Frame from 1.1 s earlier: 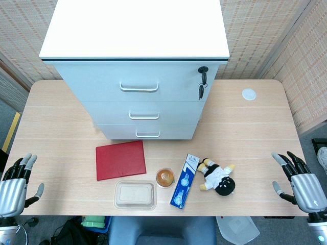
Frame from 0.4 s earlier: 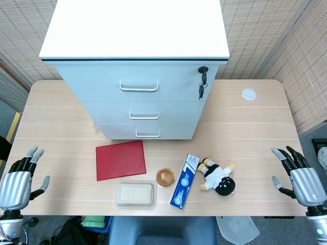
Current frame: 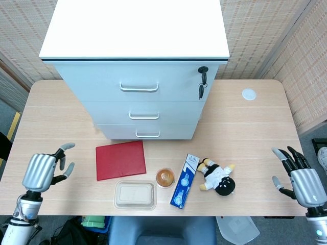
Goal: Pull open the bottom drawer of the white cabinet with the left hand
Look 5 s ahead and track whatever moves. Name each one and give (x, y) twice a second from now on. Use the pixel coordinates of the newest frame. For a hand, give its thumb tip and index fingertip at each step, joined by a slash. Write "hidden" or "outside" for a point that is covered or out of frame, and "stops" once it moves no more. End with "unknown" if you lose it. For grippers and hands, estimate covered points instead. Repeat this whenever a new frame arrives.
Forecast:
white cabinet drawer with handle: (147, 131) (147, 131) (147, 131) (147, 131) (147, 131) (147, 132) (147, 135) (147, 139) (147, 142) (147, 144) (147, 145)
left robot hand: (73, 163)/(74, 144) (113, 154)/(122, 142) (129, 149)/(139, 133) (134, 148)/(140, 133) (135, 147)/(142, 134) (135, 148)/(142, 136) (132, 154)/(140, 142) (130, 161)/(139, 149) (131, 168)/(139, 157) (132, 175)/(140, 164) (128, 178)/(137, 167)
right robot hand: (274, 177)/(272, 148) (275, 178)/(274, 149) (277, 178)/(275, 149) (279, 179)/(278, 149) (280, 179)/(279, 150) (280, 179)/(279, 150) (279, 178)/(277, 150) stops

